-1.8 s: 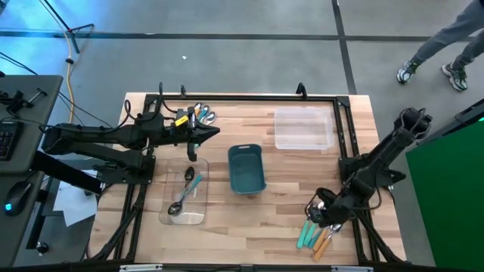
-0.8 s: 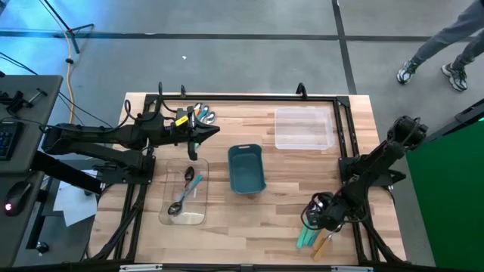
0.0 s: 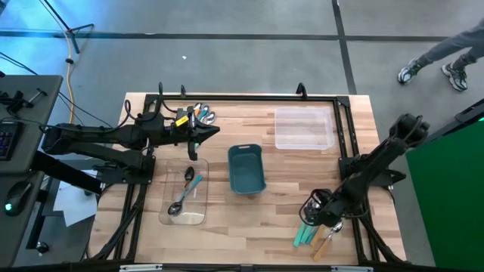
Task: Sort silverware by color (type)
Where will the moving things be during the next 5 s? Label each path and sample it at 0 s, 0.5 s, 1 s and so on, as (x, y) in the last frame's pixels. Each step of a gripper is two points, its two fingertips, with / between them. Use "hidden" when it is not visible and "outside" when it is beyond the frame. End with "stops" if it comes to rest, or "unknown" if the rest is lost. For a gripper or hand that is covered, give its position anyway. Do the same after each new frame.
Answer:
blue-handled spoon: (318, 230) (318, 229) (318, 229) (318, 229) (318, 229) (318, 228) (318, 229) (320, 230) (317, 224) (302, 197) (270, 161)
green-handled spoon: (311, 222) (311, 222) (311, 222) (311, 222) (310, 222) (309, 222) (306, 220) (301, 215) stops
robot's right gripper: (315, 223)/(323, 223) (316, 226)/(324, 225) (320, 226)/(328, 224) (317, 225)/(326, 225) (316, 226)/(325, 226) (315, 224)/(323, 224) (315, 223)/(323, 223) (320, 221)/(320, 221) (317, 216)/(317, 216) (306, 190)/(306, 190) (257, 158)/(257, 158)

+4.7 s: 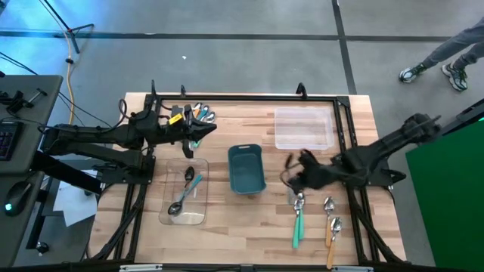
blue-handled spoon: (290, 184) (256, 145) (255, 138) (252, 134) (250, 135) (249, 135) (241, 132) (209, 119) (200, 125) (201, 127) (201, 143)
robot's left gripper: (217, 126)/(217, 126) (219, 134)/(219, 134) (228, 139)/(228, 139) (233, 138)/(233, 141) (248, 146)/(248, 156) (249, 146)/(249, 147) (245, 144)/(245, 145) (211, 135)/(211, 136) (205, 138)/(206, 139) (206, 139)/(206, 140) (199, 161)/(199, 162)
robot's right gripper: (287, 179)/(287, 179) (255, 148)/(255, 148) (254, 136)/(254, 136) (249, 138)/(249, 138) (247, 139)/(247, 139) (247, 139)/(247, 139) (250, 141)/(251, 135) (265, 144)/(267, 135) (262, 139)/(263, 131) (263, 136)/(263, 135) (265, 138)/(265, 138)

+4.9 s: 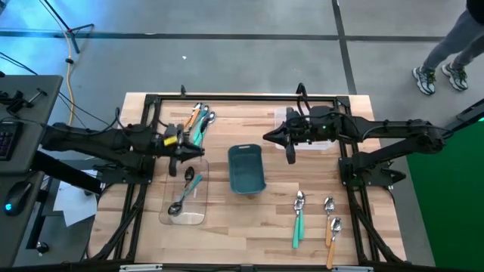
blue-handled spoon: (202, 138) (196, 163) (192, 179) (192, 182) (192, 186) stops
robot's left gripper: (204, 151)/(204, 152) (176, 192)/(176, 193) (175, 197)/(176, 198) (180, 195)/(181, 196) (182, 196)/(183, 198) (181, 196)/(185, 199) (183, 192)/(188, 197) (203, 136)/(204, 142) (213, 133)/(213, 133) stops

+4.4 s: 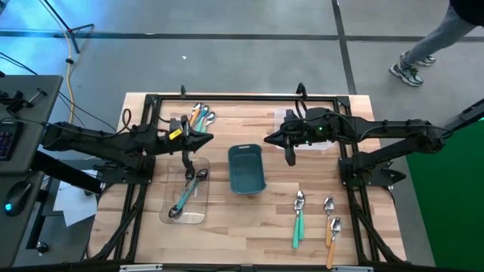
robot's left gripper: (214, 136)/(214, 136) (214, 136)/(214, 136) (214, 137)/(214, 137) (214, 137)/(214, 137) (214, 137)/(214, 137) (213, 135)/(213, 136) (212, 129)/(214, 135) (204, 117)/(210, 124) (188, 122)/(195, 125) (190, 125)/(195, 128) (192, 126)/(197, 129)

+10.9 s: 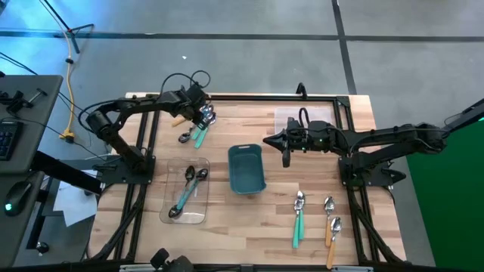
blue-handled spoon: (194, 126) (194, 126) (194, 126) (194, 126) (194, 126) (194, 125) (194, 125) (196, 123) (205, 125) (218, 129) (223, 134)
robot's left gripper: (196, 117)/(199, 119) (190, 124)/(193, 126) (189, 132)/(191, 133) (187, 132)/(190, 134) (188, 129)/(191, 131) (188, 129)/(190, 130) (189, 129)/(189, 129) (190, 122)/(190, 122) (211, 131)/(211, 131) (215, 137)/(215, 137) (220, 140)/(220, 140)

